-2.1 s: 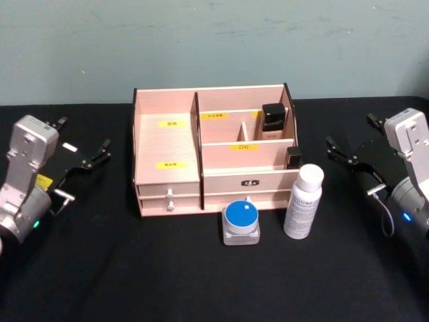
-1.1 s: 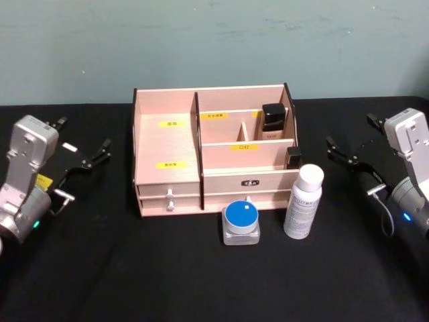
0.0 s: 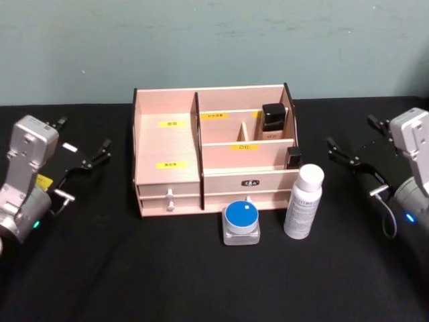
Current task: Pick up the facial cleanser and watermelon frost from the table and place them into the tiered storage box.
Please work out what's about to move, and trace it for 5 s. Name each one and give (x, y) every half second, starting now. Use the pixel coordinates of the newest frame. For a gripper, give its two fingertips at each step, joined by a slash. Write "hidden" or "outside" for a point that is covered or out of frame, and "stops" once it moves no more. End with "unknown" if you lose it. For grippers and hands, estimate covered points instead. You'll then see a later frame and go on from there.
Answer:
robot's right gripper: (333, 141)/(371, 119) (344, 131)/(386, 106) (340, 172)/(380, 140) (330, 218)/(364, 185) (313, 225)/(345, 194) (297, 217)/(328, 188) (289, 212)/(320, 184) (284, 210)/(314, 182) (282, 208)/(312, 181) (284, 206)/(310, 182) (288, 202)/(306, 185)

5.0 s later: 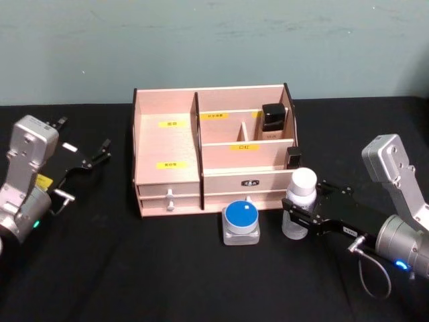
white bottle: (300, 204) (298, 195) (291, 182) (264, 148) (246, 117) (234, 101) (229, 97) (230, 103) (225, 114) (227, 123) (224, 123)
robot's right gripper: (288, 202)/(306, 185) (287, 200)/(306, 184) (283, 181)/(302, 165) (251, 145)/(271, 128) (232, 108)/(252, 92) (221, 96)/(241, 82) (217, 92)/(237, 79) (218, 100)/(237, 87) (214, 111)/(232, 98) (215, 119)/(233, 106) (215, 121)/(233, 108)

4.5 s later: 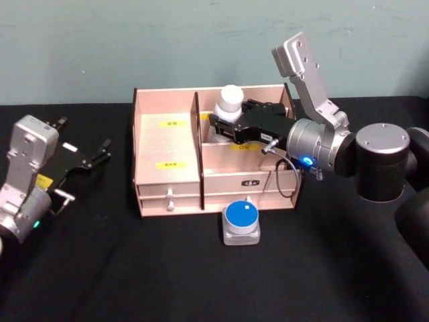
robot's right gripper: (215, 119)/(233, 106) (215, 121)/(233, 108) (210, 124)/(240, 103) (219, 107)/(251, 83) (243, 159)/(276, 128) (258, 223)/(291, 191) (255, 253)/(287, 223) (238, 250)/(269, 219) (233, 244)/(264, 213) (236, 240)/(267, 210) (232, 233)/(263, 204)

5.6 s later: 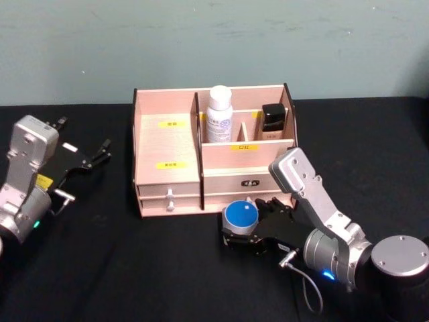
clear jar with blue lid: (241, 223) (240, 224) (240, 224) (239, 223) (238, 223) (215, 207) (188, 187) (172, 158) (173, 154) (173, 151) (173, 150)
robot's right gripper: (228, 232)/(259, 204) (228, 233)/(259, 204) (230, 230)/(256, 207) (232, 228)/(254, 208) (231, 227)/(253, 208) (222, 217)/(244, 195) (182, 192)/(205, 169) (164, 161)/(188, 140) (163, 153)/(187, 133) stops

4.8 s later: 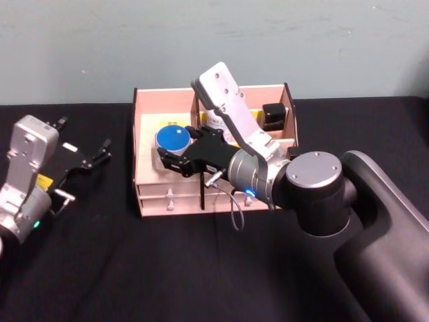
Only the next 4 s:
robot's right gripper: (165, 151)/(189, 132) (165, 152)/(189, 132) (160, 154)/(194, 127) (171, 122)/(210, 90) (268, 77)/(318, 53) (320, 106)/(369, 90) (317, 141)/(361, 127) stops

